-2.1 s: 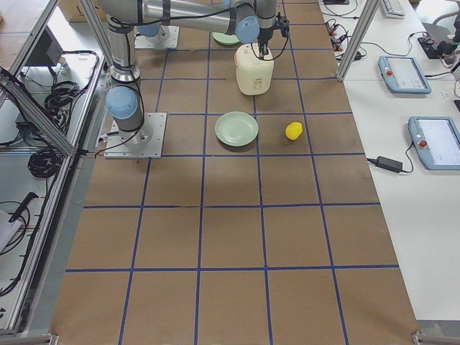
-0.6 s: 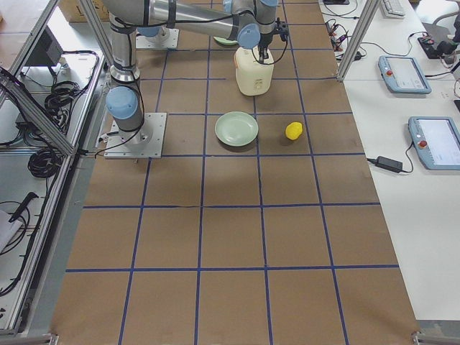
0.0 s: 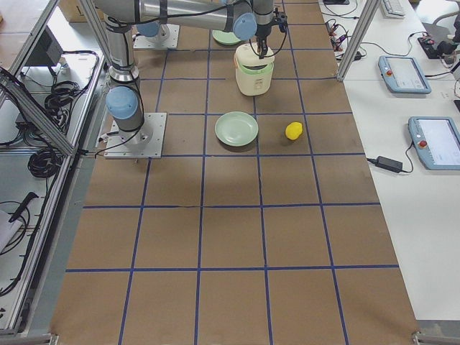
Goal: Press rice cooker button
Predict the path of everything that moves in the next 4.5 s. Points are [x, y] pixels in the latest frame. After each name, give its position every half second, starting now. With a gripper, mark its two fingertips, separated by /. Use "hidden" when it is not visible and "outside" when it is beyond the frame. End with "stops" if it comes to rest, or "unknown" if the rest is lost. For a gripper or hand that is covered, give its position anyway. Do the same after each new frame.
cream rice cooker: [254, 68] [254, 65] [254, 61] stops
black robot gripper: [262, 58]/[262, 58] [268, 60]/[268, 59] [274, 61]/[274, 60] [277, 64]/[277, 62] [275, 66]/[275, 64] [273, 64]/[273, 62] [270, 59]/[270, 58] [266, 59]/[266, 58] [262, 60]/[262, 59] [259, 60]/[259, 59]

